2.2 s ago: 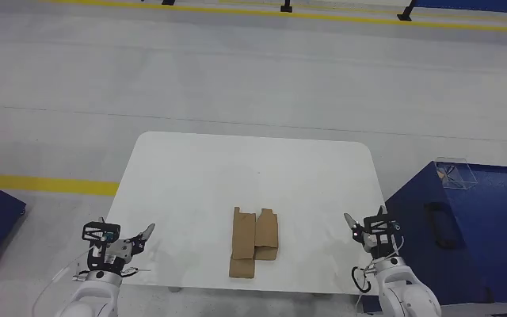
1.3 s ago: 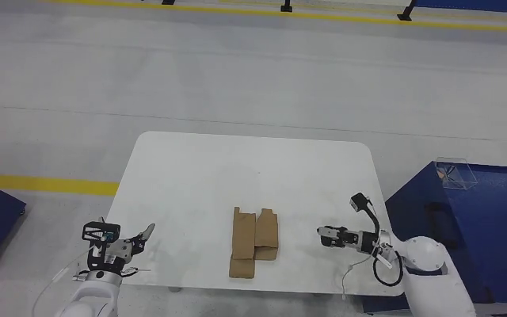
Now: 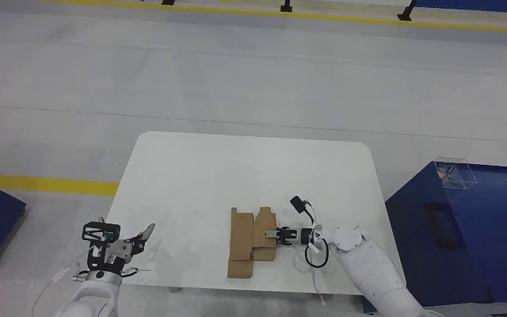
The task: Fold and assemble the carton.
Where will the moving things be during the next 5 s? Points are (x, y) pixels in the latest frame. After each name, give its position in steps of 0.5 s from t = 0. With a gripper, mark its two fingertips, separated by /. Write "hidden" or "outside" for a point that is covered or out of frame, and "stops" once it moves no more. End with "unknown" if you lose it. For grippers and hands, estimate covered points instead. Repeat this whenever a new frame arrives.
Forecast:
brown cardboard carton: (252, 240) (259, 198) (275, 208) (275, 206) (304, 191) (312, 176) (340, 158) (351, 162) (332, 166) (331, 158) (372, 142)
robot's right gripper: (265, 234)/(267, 235) (274, 200)/(274, 200) (297, 211)/(297, 210) (297, 210)/(297, 210) (321, 220)/(320, 220) (307, 184)/(306, 185) (319, 161)/(319, 162) (378, 184)/(376, 184) (338, 195)/(337, 195) (355, 176)/(355, 175) (390, 162)/(390, 160)

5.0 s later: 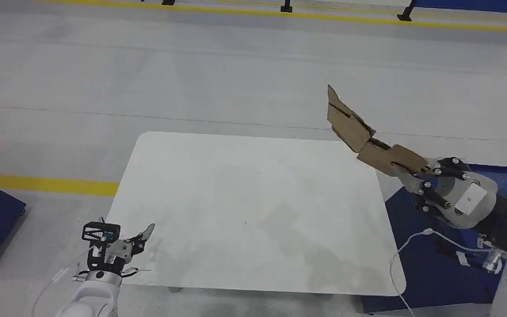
brown cardboard carton: (372, 142) (323, 170) (340, 181) (324, 211) (307, 225) (313, 209) (302, 188) (295, 188) (291, 201) (287, 215) (275, 231)
robot's left gripper: (103, 220)/(155, 226) (103, 220)/(155, 226) (103, 220)/(155, 226) (103, 220)/(155, 226) (103, 220)/(155, 226) (103, 220)/(155, 226) (103, 220)/(155, 226) (103, 220)/(155, 226) (103, 220)/(155, 226) (103, 220)/(155, 226) (182, 232)/(195, 237)
robot's right gripper: (390, 162)/(390, 160) (334, 178)/(335, 178) (349, 199)/(349, 198) (349, 217)/(348, 216) (322, 244)/(321, 243) (429, 199)/(427, 199) (303, 211)/(303, 211) (388, 159)/(387, 159) (354, 213)/(353, 212) (319, 224)/(319, 223) (281, 244)/(281, 244)

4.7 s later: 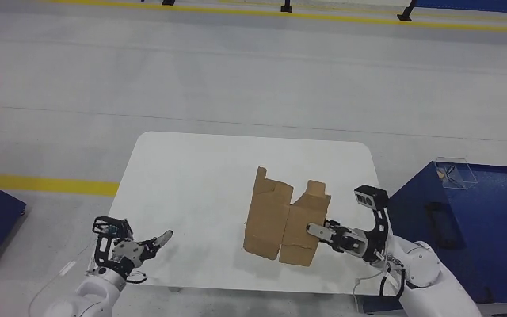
brown cardboard carton: (285, 220) (269, 238) (252, 255) (240, 263) (245, 236) (256, 224) (268, 232) (261, 229) (260, 236) (260, 258) (257, 274)
robot's left gripper: (129, 223)/(172, 233) (201, 243)/(205, 254) (222, 261)/(222, 271) (223, 265)/(223, 265) (220, 235)/(220, 235) (245, 231)/(245, 231) (248, 232)/(248, 232) (246, 231)/(245, 231) (204, 209)/(171, 206) (207, 207)/(174, 208) (248, 245)/(226, 234)
robot's right gripper: (306, 226)/(305, 226) (272, 253)/(272, 253) (260, 265)/(260, 265) (262, 270)/(256, 263) (300, 243)/(291, 214) (297, 256)/(291, 216) (275, 259)/(271, 236) (268, 253)/(268, 253) (279, 239)/(279, 239) (268, 273)/(268, 273) (267, 282)/(267, 282)

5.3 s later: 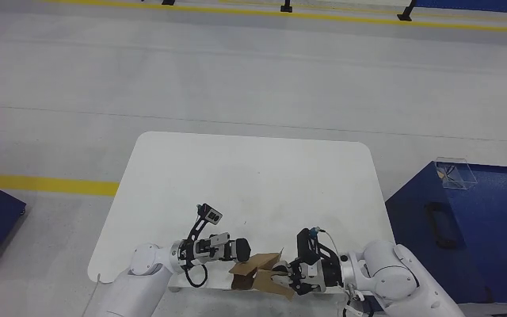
brown cardboard carton: (261, 273) (261, 273) (259, 264) (257, 258) (248, 265) (244, 267) (239, 263) (236, 255) (238, 243) (239, 232) (239, 228)
robot's left gripper: (251, 249)/(227, 235) (251, 249)/(227, 235) (239, 236)/(216, 223) (206, 239)/(216, 252) (210, 246)/(229, 258) (218, 252)/(239, 265) (235, 258)/(235, 258) (238, 248)/(238, 248) (245, 243)/(244, 242) (250, 246)/(250, 245) (249, 244)/(249, 243)
robot's right gripper: (270, 278)/(270, 278) (270, 278)/(270, 278) (265, 269)/(266, 268) (265, 264)/(265, 263) (258, 270)/(258, 269) (252, 269)/(252, 269) (254, 266)/(254, 265) (280, 270)/(269, 236) (283, 238)/(289, 214) (267, 246)/(284, 223) (266, 238)/(281, 217)

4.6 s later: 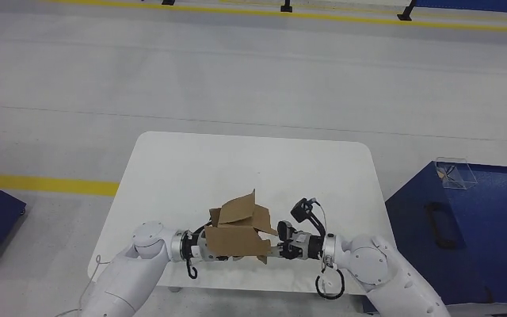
brown cardboard carton: (239, 230) (239, 228) (239, 226) (240, 231) (241, 238) (242, 241) (243, 239) (243, 236) (244, 232) (244, 229) (244, 227)
robot's left gripper: (250, 245)/(250, 245) (248, 242)/(248, 242) (248, 238)/(248, 238) (250, 244)/(250, 244) (252, 255)/(252, 255) (250, 253)/(250, 253) (253, 254)/(253, 254) (254, 254)/(254, 254) (252, 240)/(252, 240) (252, 235)/(252, 235) (256, 239)/(256, 239)
robot's right gripper: (261, 252)/(279, 228) (269, 238)/(283, 216) (263, 248)/(277, 218) (270, 236)/(286, 213) (265, 229)/(285, 209) (273, 214)/(290, 198) (260, 230)/(278, 208) (257, 229)/(274, 207) (279, 221)/(292, 201) (279, 219)/(295, 201) (261, 225)/(280, 207)

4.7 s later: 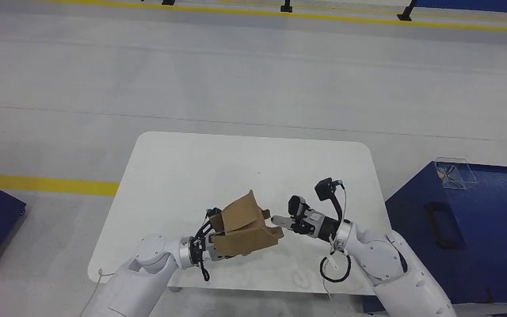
robot's right gripper: (272, 220)/(290, 202) (259, 226)/(278, 208) (264, 222)/(281, 206) (285, 219)/(299, 204) (271, 232)/(289, 212) (261, 230)/(281, 210) (262, 225)/(281, 205) (260, 221)/(280, 202) (267, 215)/(287, 197) (270, 226)/(290, 208) (257, 226)/(278, 207)

